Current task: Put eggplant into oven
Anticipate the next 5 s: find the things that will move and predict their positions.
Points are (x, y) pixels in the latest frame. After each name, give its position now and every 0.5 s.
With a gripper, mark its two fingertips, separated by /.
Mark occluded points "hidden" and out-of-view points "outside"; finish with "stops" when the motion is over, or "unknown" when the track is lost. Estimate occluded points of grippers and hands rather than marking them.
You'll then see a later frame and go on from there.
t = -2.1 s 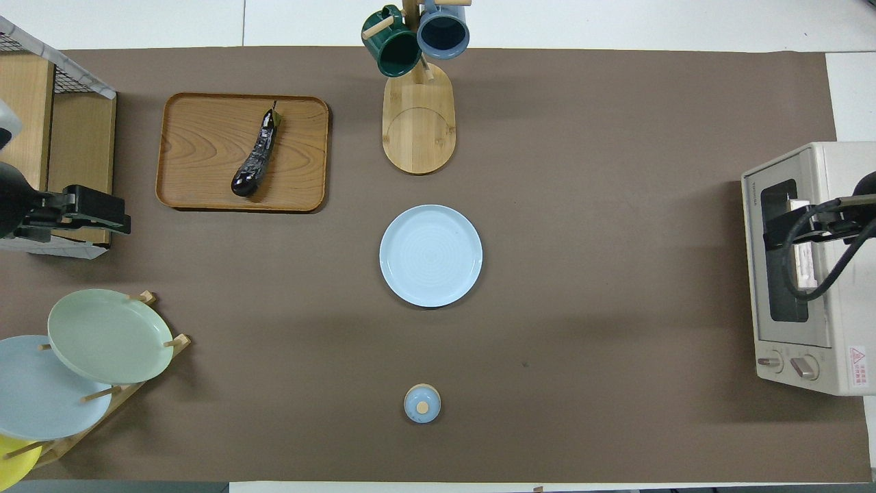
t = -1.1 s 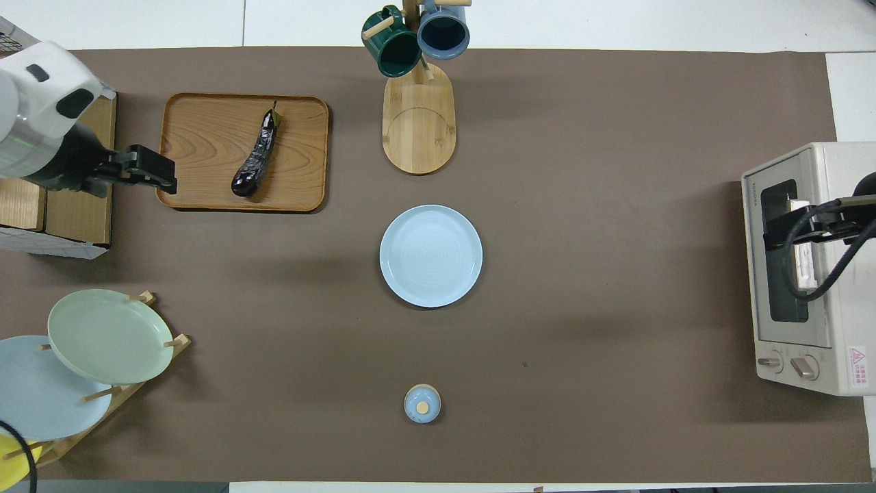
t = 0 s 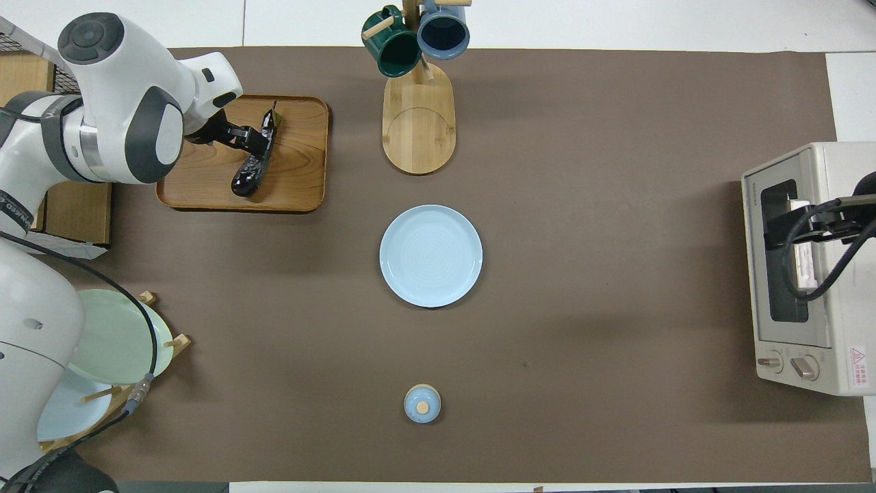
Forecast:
dark purple eggplant: (256, 153) (256, 153) (256, 153) (255, 153) (259, 153) (340, 201) (429, 251) (435, 256) stops
oven door with glass window: (786, 251) (786, 251) (786, 251) (786, 251) (786, 251) (785, 251) (780, 251) (765, 252) stops
robot's left gripper: (256, 149)/(211, 138) (272, 169)/(228, 155) (272, 176)/(229, 162) (265, 175)/(241, 168) (256, 163)/(234, 159) (359, 224)/(334, 224) (449, 273)/(426, 272) (449, 275)/(427, 275) (448, 264)/(407, 265) (351, 212)/(296, 215) (204, 191)/(140, 197)
robot's right gripper: (844, 235)/(771, 241) (797, 232)/(781, 234) (782, 247)/(781, 247) (790, 252)/(789, 252) (798, 253)/(798, 253) (799, 255)/(798, 255) (777, 255)/(776, 255) (706, 243)/(705, 243) (726, 233)/(726, 233) (749, 240)/(749, 240) (756, 244)/(755, 244)

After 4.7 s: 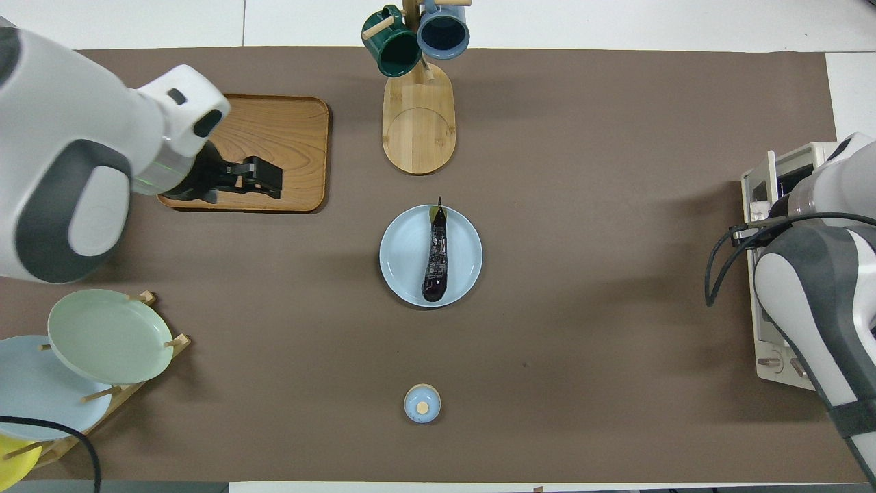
oven door with glass window: (765, 252) (765, 252) (760, 252) (743, 253) (725, 255) (715, 257) stops
robot's left gripper: (271, 188)/(213, 193) (169, 209)/(100, 213) (157, 227)/(86, 232) (132, 230)/(54, 233) (148, 227)/(74, 229) (148, 226)/(75, 228) (150, 225)/(76, 229) (148, 224)/(74, 229) (142, 220)/(68, 225) (129, 219)/(55, 226) (129, 220)/(55, 226)
robot's right gripper: (748, 242)/(747, 242) (765, 246)/(764, 246) (765, 246)/(764, 246) (722, 248)/(721, 248) (682, 250)/(682, 250) (660, 251)/(659, 252) (652, 252)/(652, 253) (608, 248)/(607, 248) (520, 241)/(506, 244) (377, 265)/(359, 268) (377, 258)/(359, 262)

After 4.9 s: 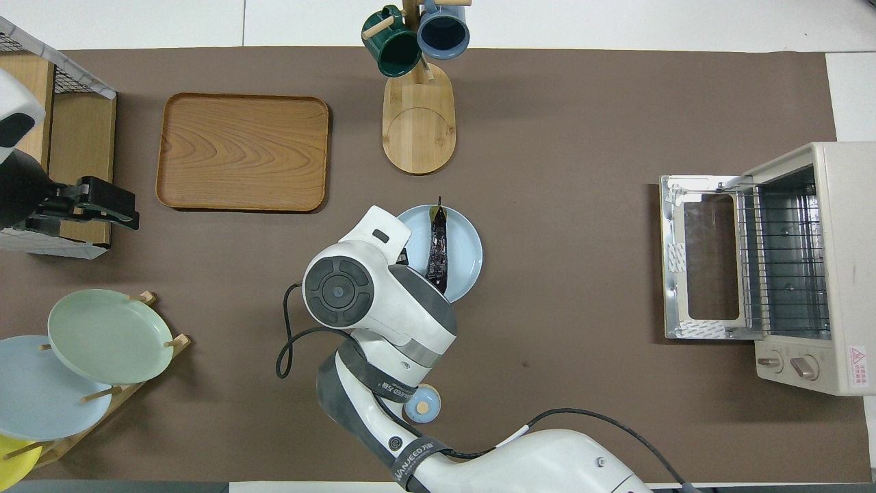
dark purple eggplant: (435, 256) (435, 256) (435, 256) (435, 256) (448, 259) (481, 258) (563, 228) (679, 242) hidden (784, 251) (776, 251)
light blue plate: (431, 255) (431, 255) (431, 255) (431, 255) (441, 256) (471, 253) (561, 228) (693, 241) (773, 246) stops
robot's right gripper: (377, 257)/(358, 260) (384, 266)/(366, 270) (389, 272)/(372, 275) (391, 275)/(376, 278) (385, 275)/(383, 276) (419, 269)/(418, 270) (505, 235)/(504, 235) (631, 252)/(629, 252) (734, 259)/(733, 259) (737, 270)/(736, 270) (747, 271)/(731, 276)

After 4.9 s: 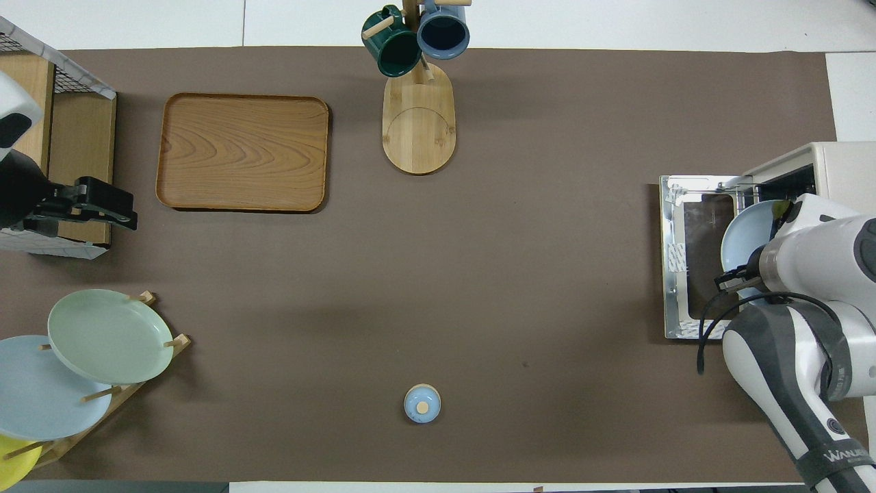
light blue plate: (773, 251) hidden hidden (779, 255) (779, 255) (780, 255) (784, 255) hidden hidden (821, 255) (821, 255)
oven door with glass window: (709, 257) (709, 257) (709, 257) (709, 257) (709, 257) (710, 257) (713, 255) (747, 253) (779, 251) stops
robot's right gripper: (743, 271)/(729, 276) (713, 249)/(709, 250) (657, 244)/(656, 244) (644, 254)/(643, 254) (640, 259)/(639, 259) (650, 259)/(650, 260) (658, 257)/(658, 257) (707, 240)/(707, 240) (793, 232)/(792, 233) (816, 221)/(815, 222) (807, 229)/(779, 238)

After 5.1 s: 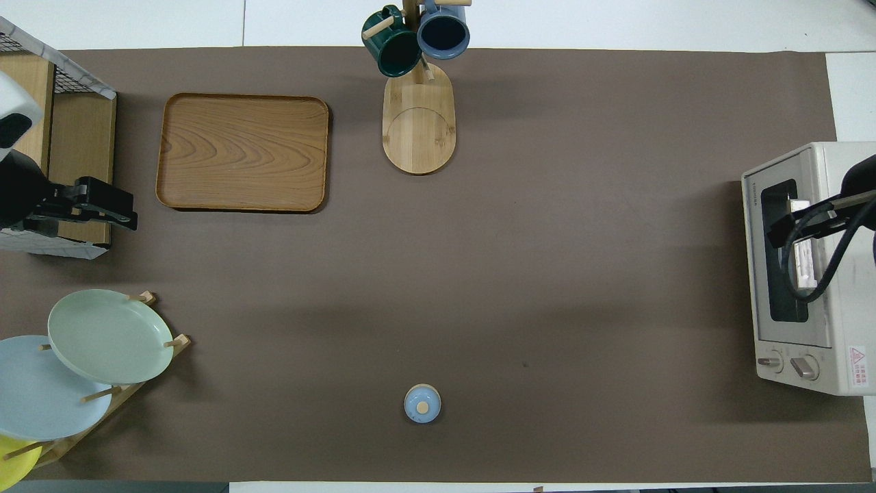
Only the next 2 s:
robot's right gripper: (813, 228)/(776, 239) (847, 218)/(777, 238) (845, 213)/(775, 233) (838, 214)/(766, 232) (835, 217)/(762, 232)

